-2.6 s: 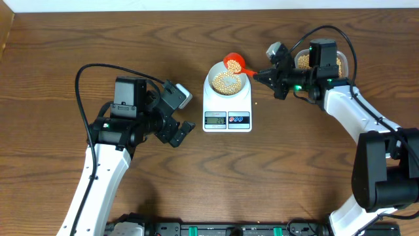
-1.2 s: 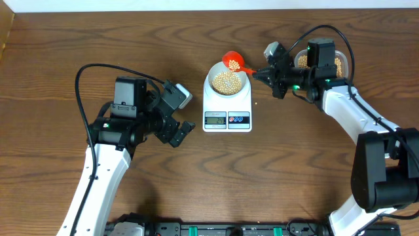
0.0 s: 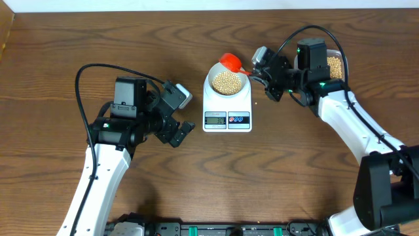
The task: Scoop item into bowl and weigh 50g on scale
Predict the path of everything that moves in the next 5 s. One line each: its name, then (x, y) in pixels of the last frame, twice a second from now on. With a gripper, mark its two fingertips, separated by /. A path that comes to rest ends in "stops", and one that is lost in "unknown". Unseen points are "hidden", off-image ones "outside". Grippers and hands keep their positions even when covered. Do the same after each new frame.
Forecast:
red measuring scoop: (234, 64) (250, 46) (325, 49) (341, 59) hidden hidden hidden hidden (323, 71) (326, 71) (331, 69)
robot's right gripper: (252, 76)/(252, 76) (261, 65)/(261, 65) (342, 64)/(342, 64) (344, 75)/(344, 75) (335, 77)/(335, 77) (333, 79)/(333, 79) (320, 82)/(320, 82) (320, 82)/(320, 82) (325, 85)/(325, 85) (328, 86)/(328, 86) (337, 83)/(337, 83)

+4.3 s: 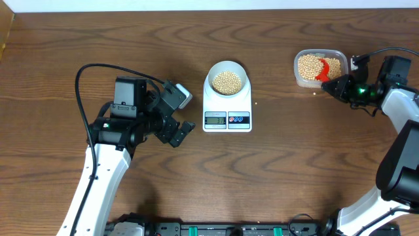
red measuring scoop: (322, 71) (333, 70) (329, 67) (330, 66) (331, 65) (330, 64) (318, 60) (277, 58) (247, 60) (236, 62) (234, 63)
robot's right gripper: (324, 86)/(324, 86) (339, 85)/(339, 85) (337, 82)/(337, 82) (339, 81)/(339, 81) (339, 81)/(339, 81) (339, 81)/(339, 81) (328, 77)/(328, 77) (289, 71)/(289, 71) (260, 75)/(260, 75) (251, 78)/(251, 78) (252, 77)/(252, 77)

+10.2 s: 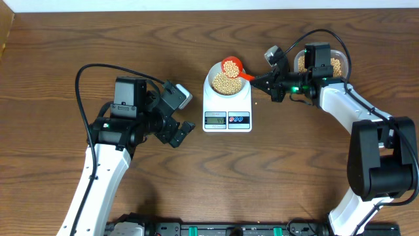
red measuring scoop: (234, 69) (234, 69) (234, 69) (235, 69) (236, 70) (236, 70) (236, 70) (236, 70) (237, 68) (242, 63) (264, 54)
robot's right gripper: (252, 82)/(252, 82) (252, 82)/(252, 82) (252, 82)/(252, 82) (253, 82)/(253, 82) (253, 83)/(253, 83) (253, 83)/(253, 83) (253, 83)/(253, 83) (253, 83)/(253, 83) (252, 84)/(252, 84) (255, 81)/(255, 81) (277, 70)/(277, 70)

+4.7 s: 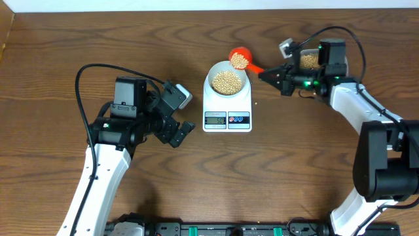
red measuring scoop: (244, 60) (277, 50) (310, 53) (327, 59) (338, 57) (336, 55) (335, 57) (337, 57) (339, 53) (339, 38) (327, 31)
robot's right gripper: (261, 75)/(261, 75) (291, 67)/(291, 67) (323, 73)/(323, 73) (339, 80)/(339, 80) (354, 70)/(354, 70) (338, 73)/(338, 73) (342, 74)/(342, 74) (343, 74)/(343, 74) (342, 75)/(342, 75) (346, 63)/(346, 63) (336, 55)/(336, 55)

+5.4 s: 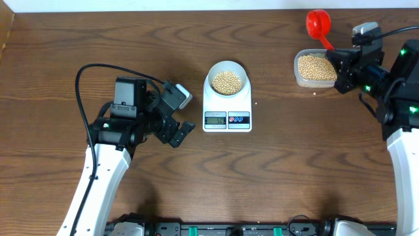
red measuring scoop: (319, 28) (317, 65) (314, 102) (312, 127) (311, 132) (312, 135) (325, 134) (325, 130) (323, 125) (318, 122) (319, 125)
robot's right gripper: (328, 54)/(328, 54) (352, 96)/(352, 96) (331, 124)/(331, 124) (316, 148)/(316, 148) (316, 151)/(316, 151) (315, 157)/(318, 161) (315, 151)/(326, 162) (318, 144)/(340, 156) (324, 130)/(350, 137) (309, 140)/(328, 145) (320, 133)/(343, 142)

